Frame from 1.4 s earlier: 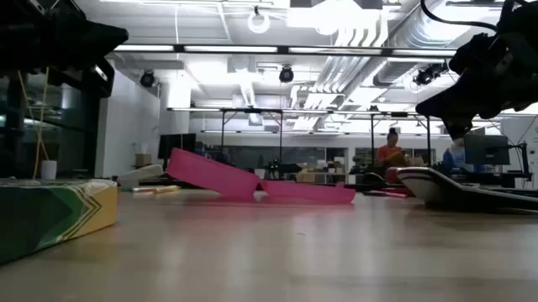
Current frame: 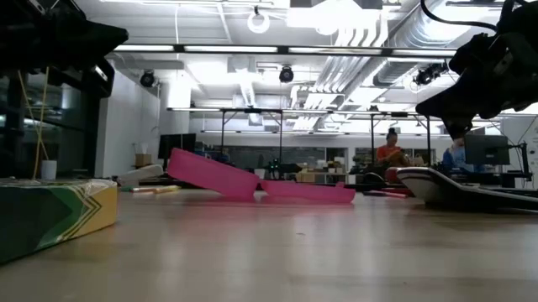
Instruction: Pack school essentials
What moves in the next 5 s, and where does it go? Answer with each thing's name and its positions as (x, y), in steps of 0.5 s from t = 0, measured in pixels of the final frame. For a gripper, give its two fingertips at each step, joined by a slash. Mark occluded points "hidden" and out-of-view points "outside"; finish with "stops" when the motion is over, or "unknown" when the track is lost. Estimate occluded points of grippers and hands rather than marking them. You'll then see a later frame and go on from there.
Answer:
robot's left gripper: (127, 36)/(127, 36) (127, 36)/(127, 36) (141, 42)/(141, 42) (174, 14)/(174, 14) outside outside outside outside (141, 58)/(121, 15) (82, 167)/(45, 136) (80, 199)/(43, 171)
robot's right gripper: (417, 112)/(417, 112) (417, 112)/(417, 112) (417, 112)/(417, 112) (417, 112)/(417, 112) (407, 76)/(407, 76) outside outside (363, 1)/(363, 1) (363, 6)/(363, 6) (366, 21)/(366, 21) (366, 23)/(366, 23)

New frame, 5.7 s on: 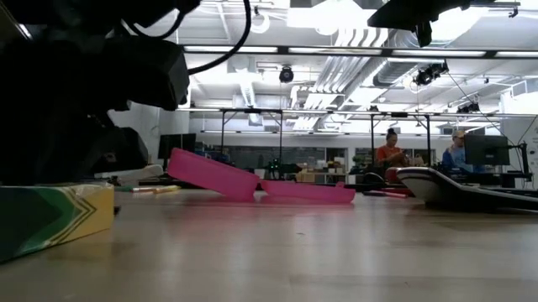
green and yellow crayon box: (46, 217) (127, 154) (208, 91) (234, 118) (224, 163) (218, 174) (214, 181) (210, 188) stops
robot's left gripper: (40, 214)/(16, 202) (76, 155)/(76, 154) (224, 30)/(224, 30) (206, 130)/(206, 130) (205, 157)/(205, 157) (203, 158)/(207, 156) (220, 100)/(230, 88) outside outside (104, 93)/(63, 74) (20, 213)/outside
robot's right gripper: (366, 24)/(366, 24) (367, 25)/(367, 25) (367, 25)/(367, 25) (367, 26)/(367, 26) (367, 27)/(367, 27) (367, 27)/(367, 27) (367, 25)/(367, 25) (364, 11)/(365, 16) (364, 9)/(366, 16) (364, 14)/(366, 21) (364, 15)/(366, 21)

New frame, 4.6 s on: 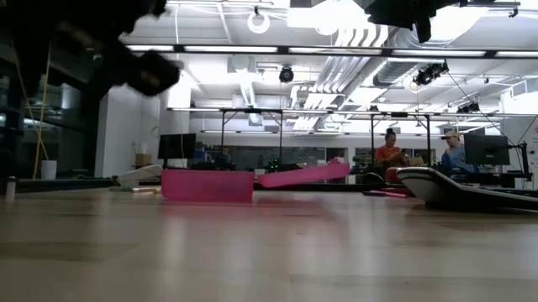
green-handled scissors: hidden hidden hidden (150, 50) (194, 39) (229, 32) (206, 134) (208, 156) (203, 157) (194, 160) (196, 166)
robot's left gripper: (74, 124)/(26, 106) (24, 219)/outside (24, 220)/(19, 220) (169, 83)/(169, 83) (220, 42)/(220, 42) (217, 55)/(217, 55) (189, 152)/(189, 152) (172, 176)/(172, 176) (163, 143)/(163, 143) (155, 168)/(155, 168) (159, 168)/(167, 166)
robot's right gripper: (364, 14)/(366, 21) (364, 15)/(366, 21) (364, 15)/(366, 22) (364, 15)/(366, 22) (364, 15)/(366, 22) (364, 15)/(366, 22) (364, 16)/(366, 22) (364, 17)/(367, 24) (365, 20)/(367, 27) (367, 25)/(370, 31) (367, 27)/(370, 33)

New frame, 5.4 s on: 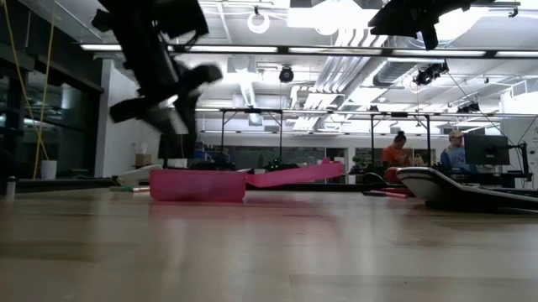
robot's left gripper: (185, 142)/(198, 137) (217, 46)/(224, 37) outside outside outside outside outside outside outside stops
robot's right gripper: (367, 26)/(370, 33) (350, 34)/(352, 42) (282, 84)/(283, 84) (256, 156)/(256, 156) (244, 162)/(244, 162) (255, 154)/(255, 154) (250, 168)/(250, 168) (236, 157)/(236, 157) (254, 170)/(254, 170) (243, 175)/(243, 175) (230, 164)/(230, 164)

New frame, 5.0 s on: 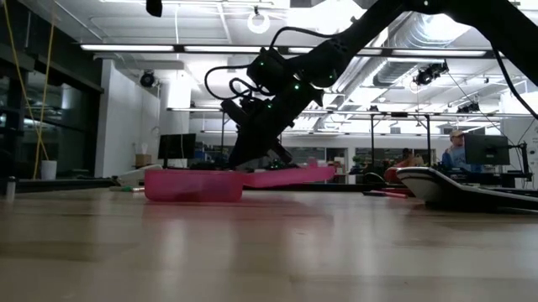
robot's left gripper: outside outside outside outside outside outside outside outside outside outside (244, 2)/(244, 2)
robot's right gripper: (229, 163)/(229, 163) (231, 169)/(231, 169) (226, 164)/(226, 164) (228, 172)/(228, 172) (220, 174)/(220, 174) (210, 150)/(210, 150) (288, 115)/(288, 115) (344, 41)/(344, 42) (358, 17)/(358, 17) (367, 92)/(370, 94) (390, 181)/(406, 179)

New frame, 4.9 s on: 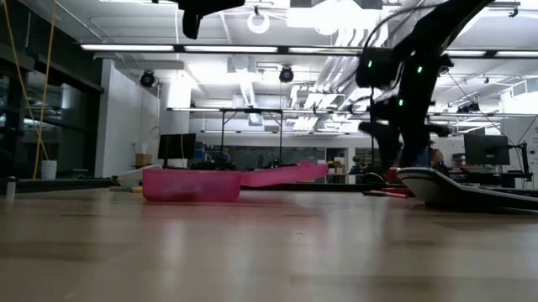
pink pen: (389, 194) (389, 194) (393, 191) (330, 70) (295, 12) (273, 4) (257, 9) (237, 18) (179, 95) (163, 151) (156, 164)
robot's left gripper: (244, 2)/(244, 2) (244, 2)/(244, 2) (244, 2)/(244, 2) (240, 5)/(241, 4) outside outside outside outside (179, 102)/(179, 102) (172, 143)/(172, 143) (160, 156)/(161, 156)
robot's right gripper: (385, 171)/(400, 169) (392, 196)/(405, 195) (403, 192)/(404, 192) (335, 77)/(336, 77) (295, 11)/(295, 11) (268, 6)/(268, 6) (267, 4)/(267, 4) (281, 18)/(284, 26) (305, 39)/(314, 52) (306, 45)/(314, 57) (307, 48)/(315, 60)

